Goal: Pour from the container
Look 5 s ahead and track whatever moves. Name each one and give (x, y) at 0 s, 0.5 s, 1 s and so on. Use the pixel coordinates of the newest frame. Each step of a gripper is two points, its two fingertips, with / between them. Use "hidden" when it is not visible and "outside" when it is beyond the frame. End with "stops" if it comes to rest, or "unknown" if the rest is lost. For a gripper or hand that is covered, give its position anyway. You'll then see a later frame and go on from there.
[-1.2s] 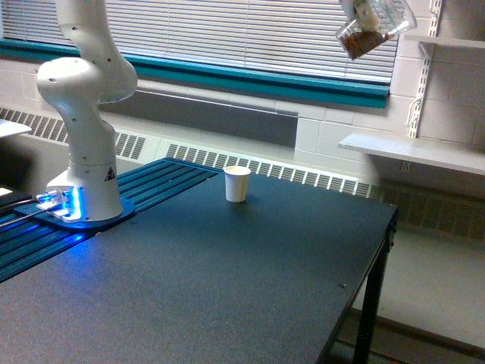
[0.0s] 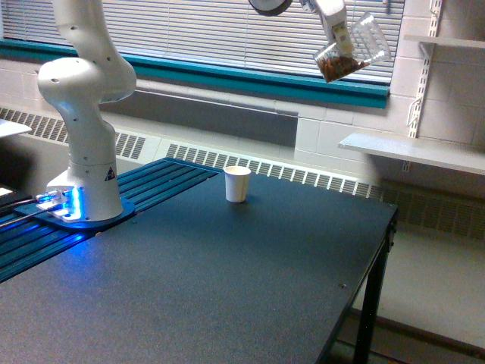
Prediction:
clear plastic cup: (354, 49) (342, 48) (321, 58) (295, 71) (276, 84) (260, 102) (247, 116) (235, 127) (225, 135) (218, 140) (211, 145)
brown pellets: (339, 67) (328, 64) (308, 74) (283, 84) (265, 96) (250, 113) (237, 126) (225, 136) (216, 141) (210, 146) (206, 151)
gripper: (350, 57)/(350, 58) (339, 54)/(338, 55) (318, 63)/(318, 64) (291, 75)/(291, 76) (275, 88)/(275, 89) (256, 107)/(256, 108) (243, 121)/(243, 121) (235, 129)/(235, 129) (224, 136)/(225, 136) (214, 144)/(214, 143) (211, 146)/(211, 146)

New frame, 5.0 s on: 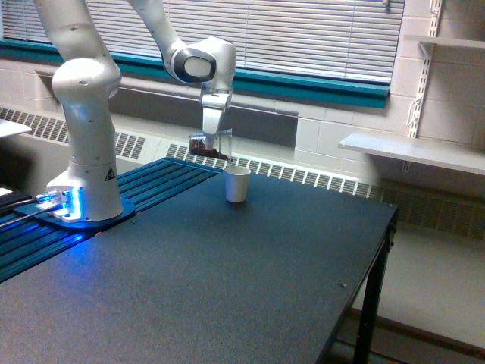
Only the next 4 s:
clear plastic cup: (211, 145) (211, 148) (214, 149) (216, 147) (217, 147) (218, 147) stops
brown pellets: (206, 151) (207, 154) (213, 157) (221, 160) (235, 175) (237, 184) (239, 191) stops

